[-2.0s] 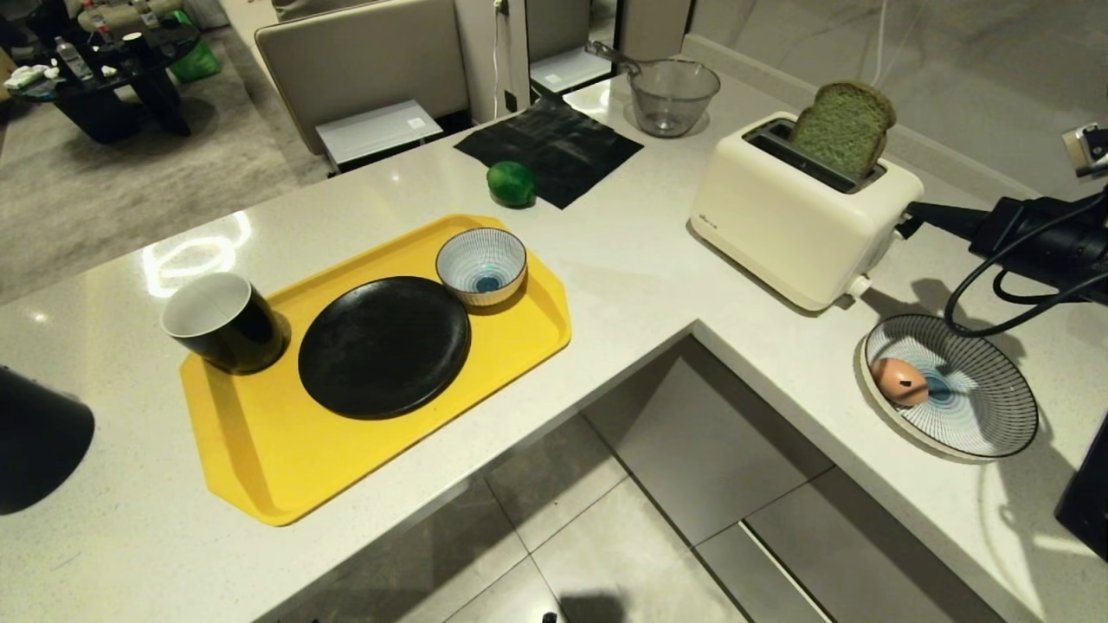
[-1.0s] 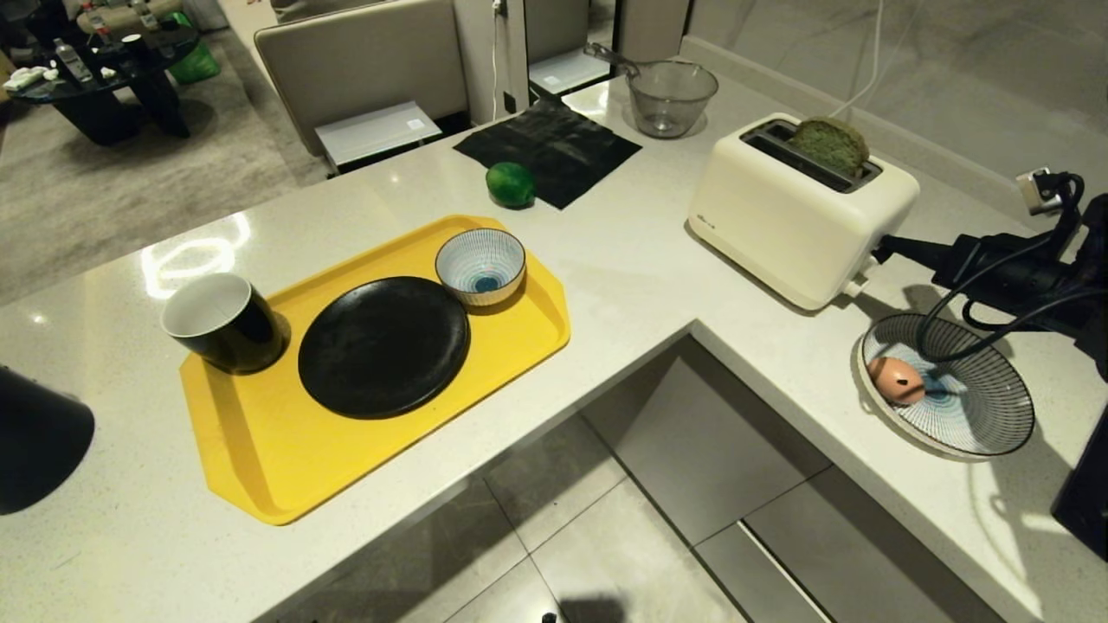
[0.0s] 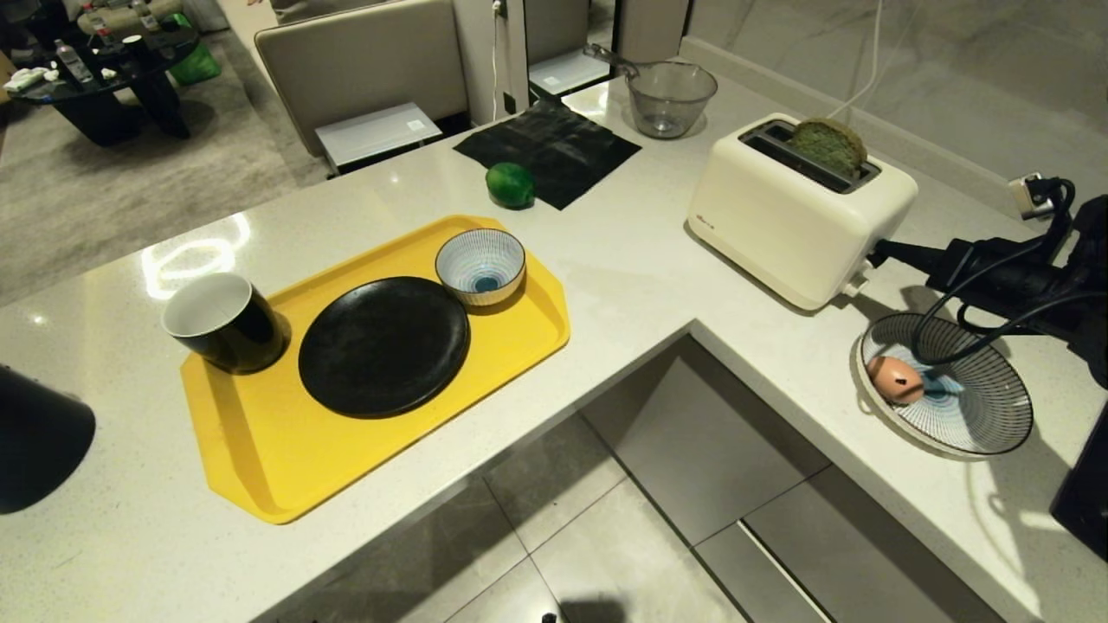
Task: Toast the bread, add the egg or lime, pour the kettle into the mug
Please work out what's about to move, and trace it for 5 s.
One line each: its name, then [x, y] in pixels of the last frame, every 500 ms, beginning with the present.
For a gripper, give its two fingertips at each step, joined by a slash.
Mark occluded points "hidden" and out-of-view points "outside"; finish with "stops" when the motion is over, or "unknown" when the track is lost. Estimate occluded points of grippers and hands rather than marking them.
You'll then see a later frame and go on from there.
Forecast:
green bread slice: [819, 173] [819, 173] [819, 173] [819, 173] [819, 173] [819, 173] [819, 173] [819, 173] [819, 173] [825, 162] [830, 150]
black toaster lever: [878, 254] [878, 254] [878, 254] [878, 254] [878, 254] [878, 254] [878, 254] [878, 254] [878, 254] [889, 243] [901, 231]
robot's right gripper: [871, 254]/[872, 255] [871, 254]/[872, 254] [873, 252]/[873, 252] [874, 249]/[875, 250] [875, 251]/[875, 251] [876, 249]/[877, 250] [876, 252]/[876, 252] [875, 255]/[876, 255] [878, 251]/[878, 251] [913, 223]/[914, 223] [1012, 171]/[1013, 172]

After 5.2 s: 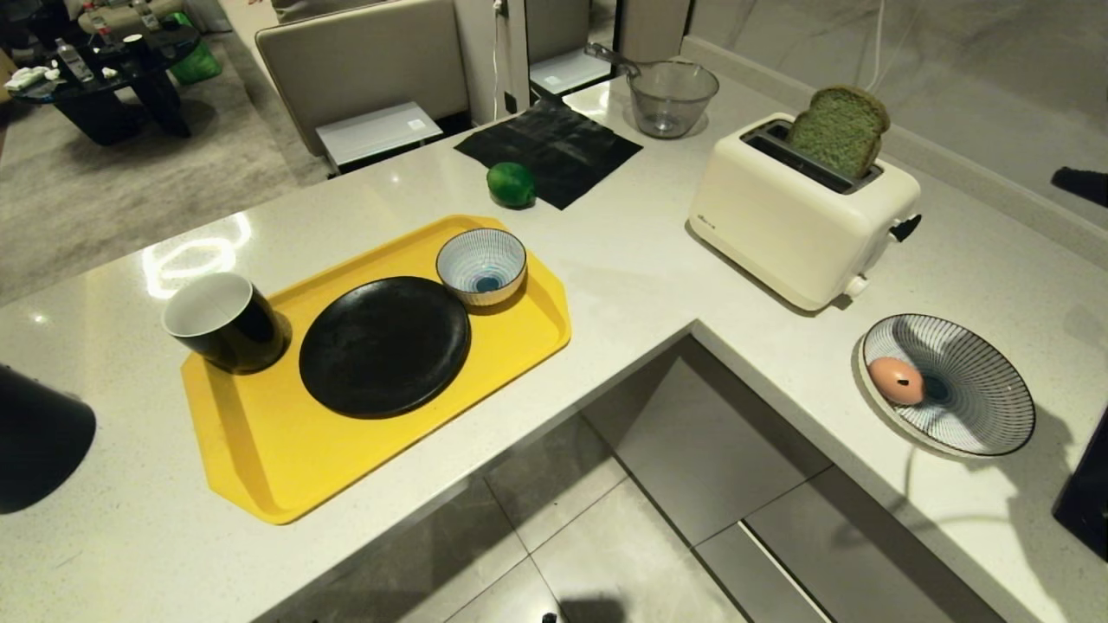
green bread slice: [833, 145] [833, 145] [833, 145] [833, 145] [833, 145] [833, 145] [834, 143] [845, 126] [884, 101] [936, 73] [987, 45]
robot's right gripper: [1061, 182]/[1062, 183] [1098, 201]/[1100, 201] [1025, 176]/[1081, 176] [933, 149]/[1006, 145] [877, 137]/[954, 131] [844, 136]/[921, 129] [847, 138]/[886, 133] [869, 121]/[872, 121] [918, 75]/[922, 75] [1022, 2]/[1026, 2] outside

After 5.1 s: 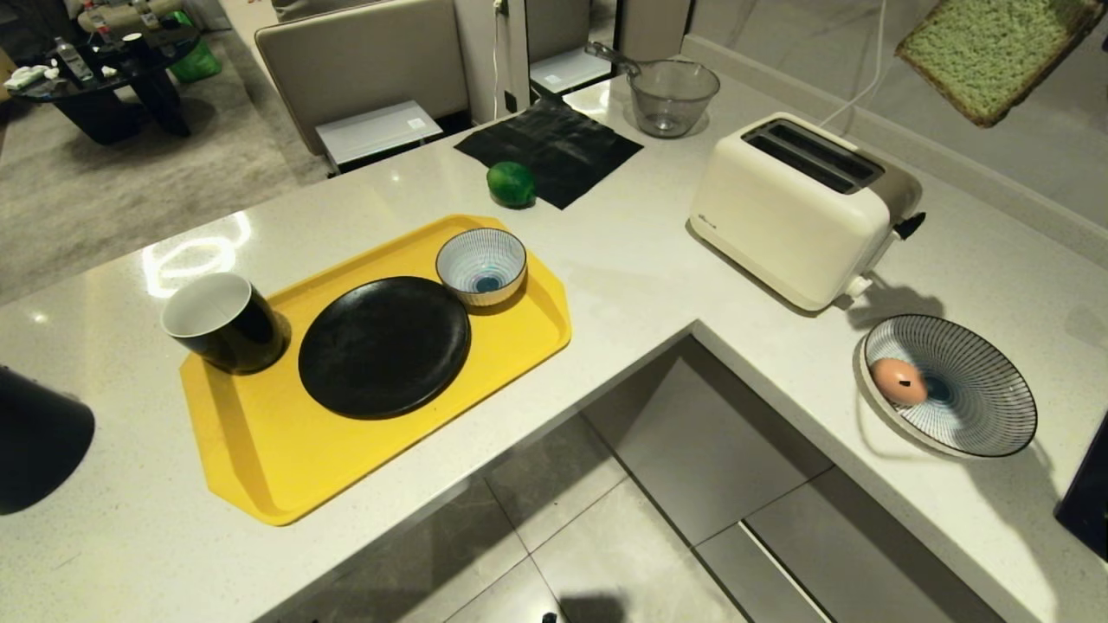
green bread slice: [994, 42] [1031, 38] [1037, 46] [1050, 52] [1037, 55] [1012, 89] [985, 128] [873, 251] [764, 315] [691, 343] [656, 337]
robot's right gripper: outside outside outside outside outside outside [1056, 76]/[1060, 75] [913, 230]/[916, 229] [796, 296]/[799, 296] [722, 318]/[725, 317] [675, 316]/[678, 316]

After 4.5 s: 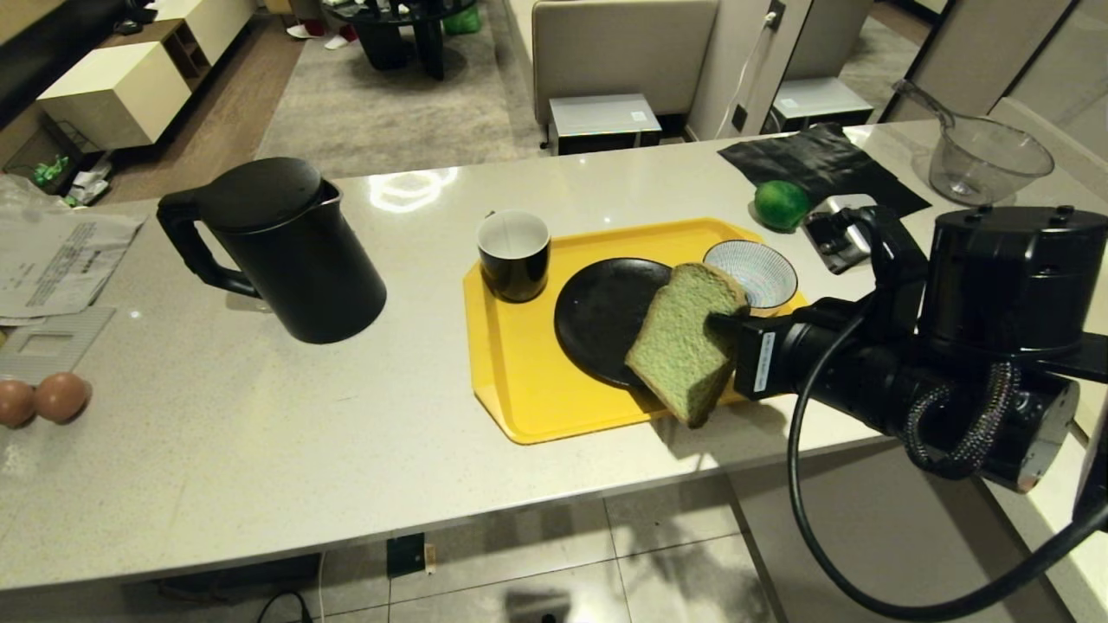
green bread slice: [687, 344] [654, 337] [631, 332] [628, 334] [631, 337] [633, 335] stops
robot's right gripper: [719, 318]/[722, 317] [673, 316]/[676, 315] [656, 306]/[659, 306] [648, 313]/[651, 313] [657, 324]/[660, 324] [668, 322]/[671, 322] [672, 321]/[674, 321] [673, 315]/[676, 315] [655, 324]/[698, 317] [652, 316]/[719, 306] [691, 268]/[776, 258]

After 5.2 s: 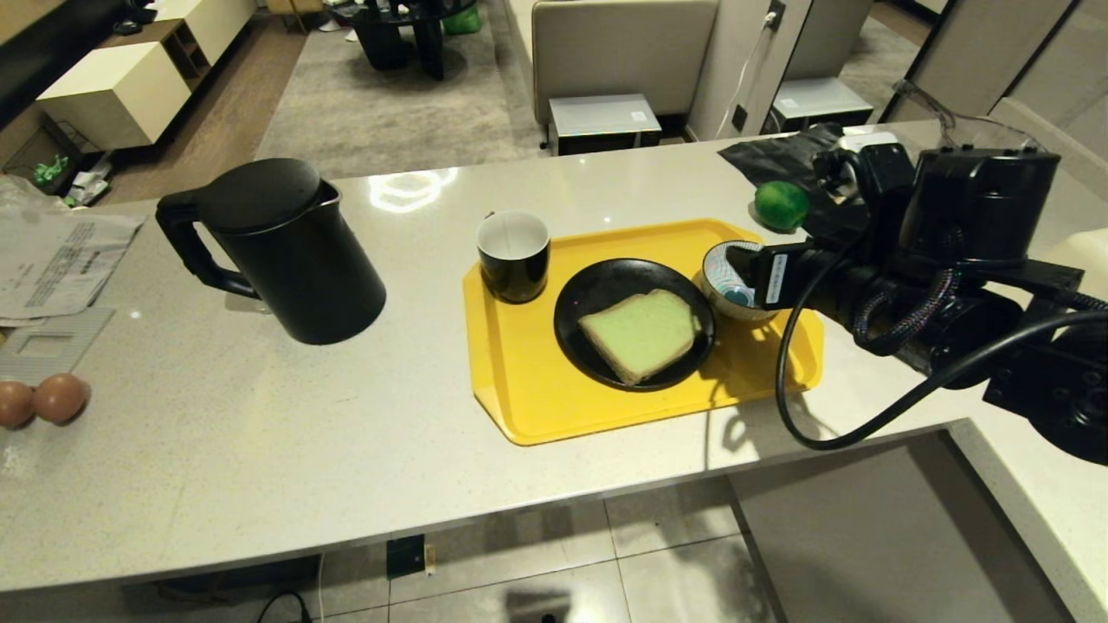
robot's right gripper: [733, 251]/[809, 244] [870, 228]/[872, 228] [1024, 223]/[1026, 223] outside outside outside outside outside outside outside outside

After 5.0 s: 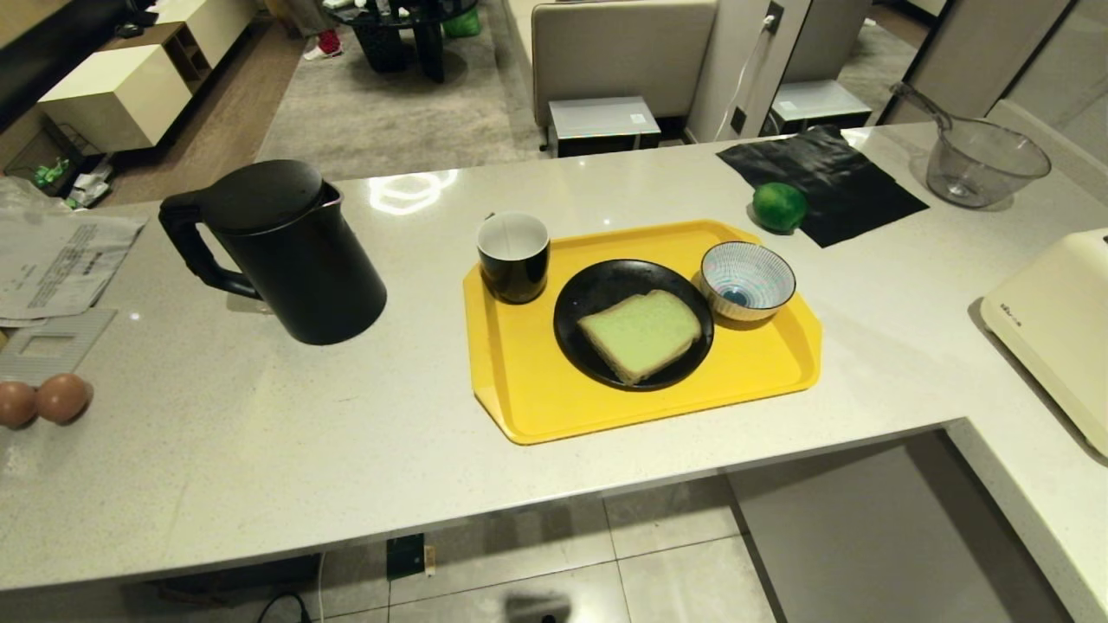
green bread slice: [641, 336] [641, 336] [641, 336] [641, 336] [641, 336] [641, 333] [641, 326] [637, 315] [622, 308] [523, 312] [363, 346]
black toaster lever: hidden hidden hidden hidden hidden hidden hidden hidden hidden [1001, 246] [855, 207]

